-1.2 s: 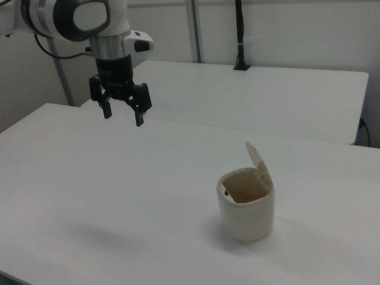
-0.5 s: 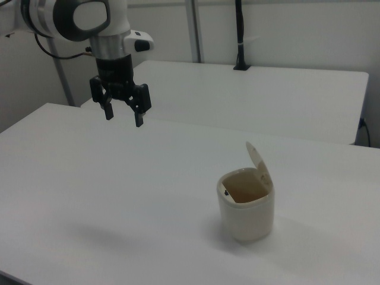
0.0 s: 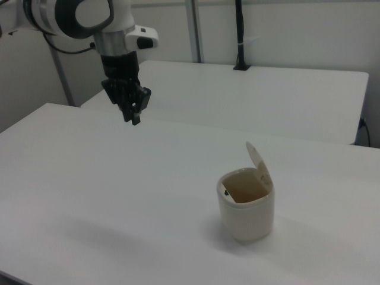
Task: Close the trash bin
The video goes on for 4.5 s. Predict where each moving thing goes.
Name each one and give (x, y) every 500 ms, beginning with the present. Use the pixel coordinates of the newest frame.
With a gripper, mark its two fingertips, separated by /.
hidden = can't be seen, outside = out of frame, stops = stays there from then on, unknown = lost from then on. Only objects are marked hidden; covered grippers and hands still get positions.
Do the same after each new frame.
cream trash bin lid: (259, 166) (259, 166) (259, 166) (259, 166) (252, 172) (250, 176) (249, 181) stops
black robot gripper: (128, 121)/(135, 123) (173, 129)/(179, 131) (219, 137)/(224, 139) (260, 146)/(263, 148) (248, 163)/(251, 165) (243, 171)/(247, 173) (240, 177)/(243, 179) (216, 170)/(223, 173) (165, 146)/(183, 151) (115, 122)/(142, 130)

